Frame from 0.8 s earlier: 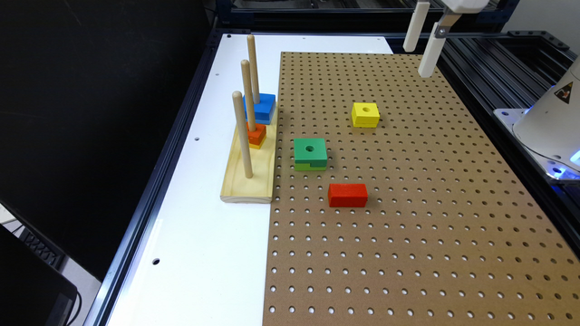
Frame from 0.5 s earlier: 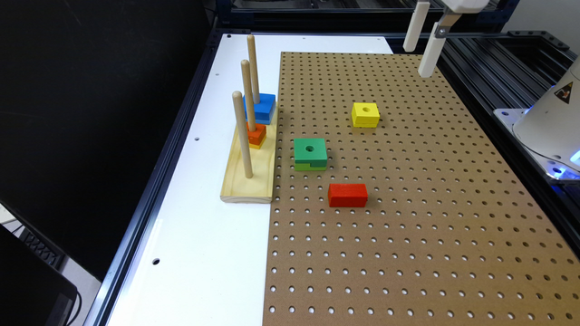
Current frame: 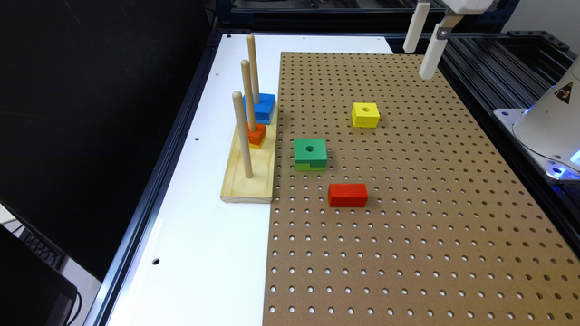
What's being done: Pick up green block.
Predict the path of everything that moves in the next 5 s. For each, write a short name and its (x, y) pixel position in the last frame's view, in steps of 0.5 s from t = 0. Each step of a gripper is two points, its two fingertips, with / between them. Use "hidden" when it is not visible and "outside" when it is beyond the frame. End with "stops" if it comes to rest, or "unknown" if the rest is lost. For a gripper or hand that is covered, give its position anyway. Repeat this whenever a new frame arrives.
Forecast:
robot gripper: (425, 77)/(409, 51) (424, 77)/(406, 51) (422, 78)/(404, 51) (404, 82)/(388, 54) (385, 87)/(372, 57) (368, 94)/(357, 64) (351, 98)/(342, 66) (324, 108)/(317, 77) (325, 117)/(318, 85) (324, 124)/(317, 92) (321, 137)/(315, 105)

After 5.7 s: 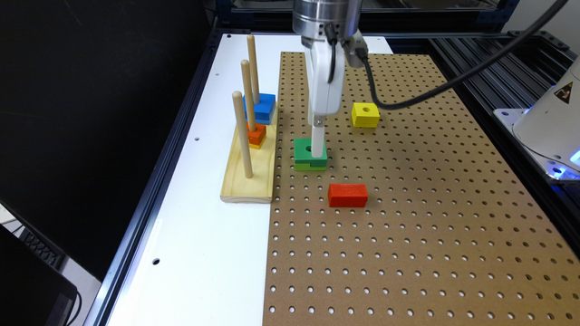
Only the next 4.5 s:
green block: (310, 155) (310, 155) (310, 155) (310, 154) (310, 153) (310, 152) (310, 150) (308, 139) (310, 119) (316, 87)
robot gripper: (317, 156)/(312, 123) (315, 160)/(310, 128) (313, 162)/(310, 130) (312, 164)/(310, 134) (312, 167)/(310, 140) (311, 171)/(310, 146) (310, 169)/(310, 146) (309, 158)/(308, 134) (311, 139)/(310, 115) (318, 109)/(314, 84)

